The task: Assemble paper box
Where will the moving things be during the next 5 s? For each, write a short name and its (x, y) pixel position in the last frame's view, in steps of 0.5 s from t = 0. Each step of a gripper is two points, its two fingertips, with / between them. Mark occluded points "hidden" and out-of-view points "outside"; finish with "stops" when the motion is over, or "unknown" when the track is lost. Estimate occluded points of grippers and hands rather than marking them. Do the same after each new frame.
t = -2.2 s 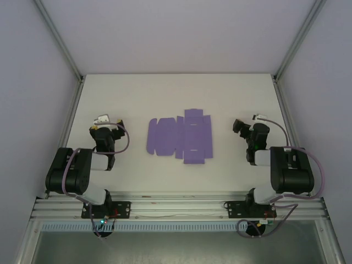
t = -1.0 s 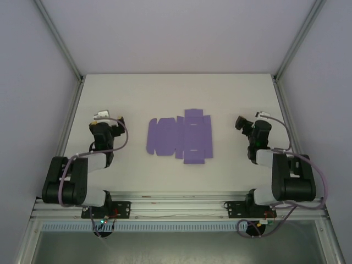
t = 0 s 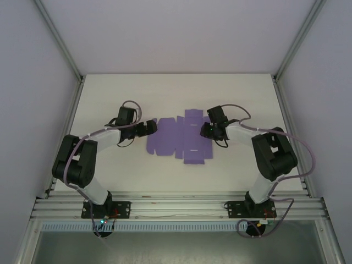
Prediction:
purple paper box: (180, 136) (179, 134) (179, 132) (180, 131) (181, 115) (181, 103) (180, 97) (180, 106) (181, 126) (181, 142) (178, 145)
robot's left gripper: (141, 130)/(156, 127) (150, 131)/(161, 127) (156, 132)/(161, 130) (159, 127)/(159, 126) (162, 113)/(162, 113) (157, 101)/(157, 101) (154, 101)/(154, 101) (152, 103)/(154, 103) (127, 125)/(143, 120) (124, 128)/(141, 122) (139, 118)/(153, 113)
robot's right gripper: (201, 132)/(207, 133) (200, 130)/(204, 131) (198, 128)/(202, 129) (197, 127)/(203, 128) (207, 114)/(218, 116) (212, 113)/(218, 112) (215, 112)/(216, 110) (215, 113)/(215, 113) (208, 133)/(208, 133) (201, 131)/(201, 131) (188, 122)/(188, 122)

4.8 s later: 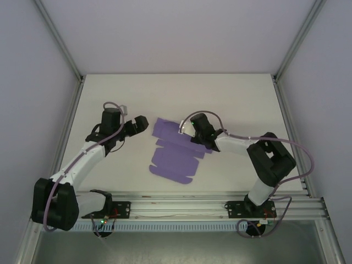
purple paper box: (179, 149) (175, 140) (173, 140) (171, 139) (169, 138) (169, 137) (168, 135) stops
robot's left gripper: (131, 127)/(147, 121) (150, 115)/(160, 110) (156, 113)/(164, 110) (165, 115)/(169, 113) (168, 111)/(170, 110) (155, 115)/(165, 110) (119, 126)/(134, 119) (123, 129)/(137, 123) (137, 126)/(149, 123) (148, 125)/(156, 123) (154, 124)/(156, 124)
robot's right gripper: (193, 129)/(193, 129) (185, 119)/(185, 119) (183, 119)/(183, 119) (181, 119)/(181, 119) (182, 119)/(182, 119) (183, 120)/(183, 119) (188, 117)/(188, 117) (187, 121)/(187, 121) (186, 121)/(186, 121) stops

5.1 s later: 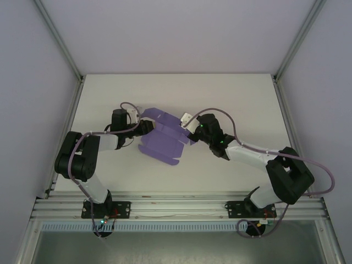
purple paper box: (166, 136) (169, 137) (174, 138) (174, 138) (173, 138) (177, 139) stops
robot's left gripper: (154, 124)/(156, 124) (141, 125)/(151, 124) (115, 125)/(131, 118) (124, 122)/(139, 115) (136, 120)/(147, 115) (149, 127)/(157, 126) (155, 125)/(163, 127) (156, 125)/(163, 127) (162, 124)/(166, 126) (165, 121)/(167, 121) (167, 119)/(167, 119)
robot's right gripper: (185, 123)/(185, 123) (187, 122)/(187, 122) (185, 119)/(185, 119) (180, 119)/(180, 119) (179, 118)/(179, 118) (180, 118)/(180, 118) (181, 118)/(181, 118) (182, 119)/(182, 119) (182, 120)/(182, 120) (184, 120)/(184, 120) (184, 125)/(185, 118)

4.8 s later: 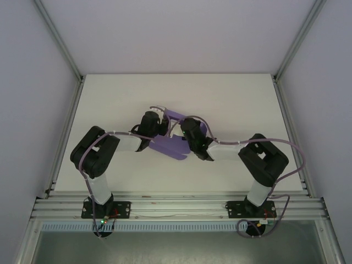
purple paper box: (177, 135) (180, 139) (182, 142) (182, 142) (182, 142) (180, 139) (178, 137) (177, 136) (178, 134) stops
robot's left gripper: (166, 119)/(166, 119) (169, 122)/(169, 122) (175, 126)/(175, 126) (175, 126)/(176, 126) (175, 123)/(179, 125) (177, 122)/(178, 122) (165, 122)/(165, 122) (163, 124)/(164, 124) (164, 123)/(164, 123) (163, 122)/(164, 122) (162, 120)/(163, 120)
robot's right gripper: (184, 120)/(184, 119) (184, 128)/(193, 109) (180, 114)/(191, 104) (179, 121)/(188, 114) (179, 121)/(187, 114) (179, 119)/(187, 113) (196, 108)/(215, 101) (195, 123)/(212, 116) (186, 119)/(203, 112) (196, 125)/(215, 120) (204, 129)/(223, 127)

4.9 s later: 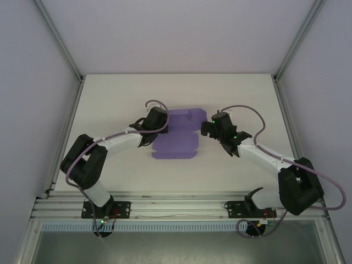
purple paper box: (178, 133) (179, 133) (179, 134) (179, 135) (175, 135) (175, 138) (175, 140) (175, 139) (179, 136) (183, 132) (182, 132)
robot's right gripper: (204, 128)/(223, 126) (201, 127)/(220, 125) (193, 128)/(210, 123) (191, 127)/(208, 121) (206, 122)/(221, 117) (205, 129)/(209, 124) (195, 134)/(197, 128) (186, 129)/(191, 124) (189, 118)/(190, 117) (193, 114)/(194, 113) (190, 116)/(197, 113)

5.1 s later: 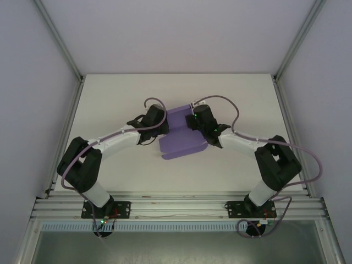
purple paper box: (181, 133) (180, 134) (164, 149) (167, 147) (173, 143) (176, 144) (178, 144) (179, 142) (179, 141) (172, 134) (170, 126)
robot's left gripper: (165, 125)/(165, 125) (165, 123)/(166, 123) (168, 127)/(169, 127) (174, 132)/(175, 133) (179, 129)/(179, 134) (184, 119)/(185, 138) (178, 89)/(193, 104) (127, 114)/(148, 114) (119, 132)/(138, 128) (118, 131)/(137, 127) (114, 130)/(133, 125)
robot's right gripper: (188, 117)/(198, 112) (185, 120)/(202, 109) (210, 124)/(231, 121) (219, 134)/(240, 132) (221, 136)/(242, 135) (217, 140)/(237, 136) (205, 145)/(221, 135) (186, 134)/(188, 123) (182, 134)/(181, 127) (182, 131)/(182, 130) (185, 127)/(185, 127)

